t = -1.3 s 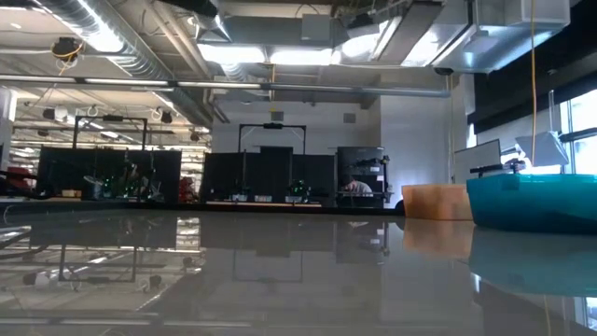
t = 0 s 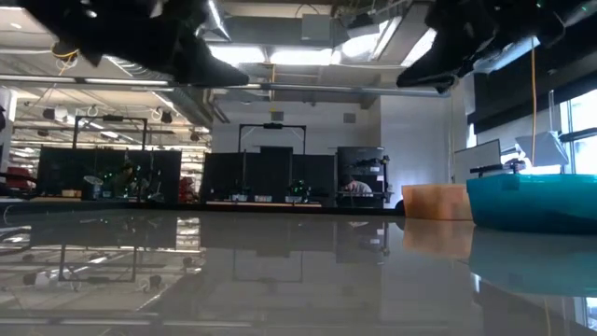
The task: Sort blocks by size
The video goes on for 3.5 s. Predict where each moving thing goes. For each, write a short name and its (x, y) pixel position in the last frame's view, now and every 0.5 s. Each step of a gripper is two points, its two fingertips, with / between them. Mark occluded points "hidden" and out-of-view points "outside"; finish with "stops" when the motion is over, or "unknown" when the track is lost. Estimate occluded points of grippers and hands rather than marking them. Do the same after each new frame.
robot's left gripper: (248, 79)/(248, 78) (227, 79)/(227, 79) (195, 88)/(194, 87) (168, 74)/(167, 73) (159, 94)/(158, 93) (156, 109)/(155, 108) stops
robot's right gripper: (398, 81)/(397, 85) (421, 82)/(421, 83) (455, 91)/(454, 92) (470, 80)/(469, 81) (456, 107)/(456, 109) (456, 113)/(455, 114) stops

